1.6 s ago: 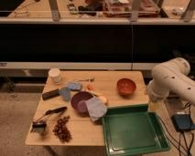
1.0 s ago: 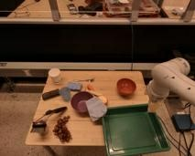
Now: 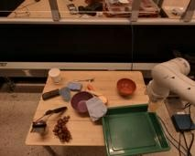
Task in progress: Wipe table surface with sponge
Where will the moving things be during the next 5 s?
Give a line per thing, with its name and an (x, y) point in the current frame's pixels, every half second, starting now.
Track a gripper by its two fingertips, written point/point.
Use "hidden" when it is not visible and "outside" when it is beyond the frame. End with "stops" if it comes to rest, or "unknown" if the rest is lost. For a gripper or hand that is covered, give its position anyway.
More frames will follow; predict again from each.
robot's right gripper: (148, 110)/(143, 93) (148, 110)/(143, 93) (148, 110)/(143, 93) (143, 102)/(139, 84) (125, 78)/(123, 59) (119, 74)/(118, 55) (118, 74)/(116, 55) (100, 77)/(97, 57) (80, 79)/(76, 60) (76, 71)/(72, 55) (74, 77)/(68, 62)

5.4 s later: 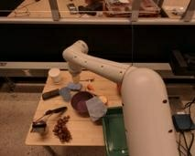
blue sponge: (74, 87) (74, 87) (74, 87) (74, 87) (74, 87) (74, 87) (74, 87) (74, 87) (76, 87) (79, 87) (78, 86)
grey cloth: (96, 108) (96, 108) (96, 108) (96, 108) (96, 108) (98, 107) (100, 105) stops
robot's right gripper: (74, 83)/(69, 69) (73, 86)/(68, 74) (73, 86)/(68, 74) (75, 84)/(71, 72) (77, 88)/(73, 76) (75, 93)/(71, 81) (72, 89)/(68, 77) (73, 91)/(69, 79) (73, 89)/(70, 82) (75, 86)/(75, 85) (84, 85)/(84, 84)

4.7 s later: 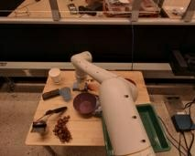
blue sponge: (80, 87) (77, 85) (73, 84) (74, 85) (77, 87) (77, 84) (75, 83) (71, 87) (73, 91) (78, 88) (83, 84)
blue plastic cup: (65, 94) (65, 94) (65, 94) (66, 94) (66, 94) (66, 94) (66, 94) (66, 95) (68, 98) stops
robot's right gripper: (78, 86)/(78, 85) (85, 83)/(85, 82) (76, 80)/(75, 79) (69, 84)/(68, 84) (77, 87)/(77, 86) (81, 83)/(80, 82) (72, 80)/(72, 80) (69, 85)/(68, 84) (71, 89)/(71, 88) (77, 88)/(77, 87) (82, 83)/(81, 83)

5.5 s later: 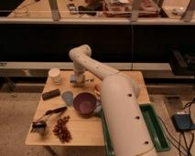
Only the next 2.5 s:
blue sponge: (77, 79) (73, 84) (79, 89) (84, 86) (78, 84) (73, 86)
robot's right gripper: (76, 78)/(75, 77) (71, 81)/(70, 80) (76, 88)/(76, 87) (84, 84)/(83, 84) (77, 81)/(77, 80) (69, 83)/(69, 83)

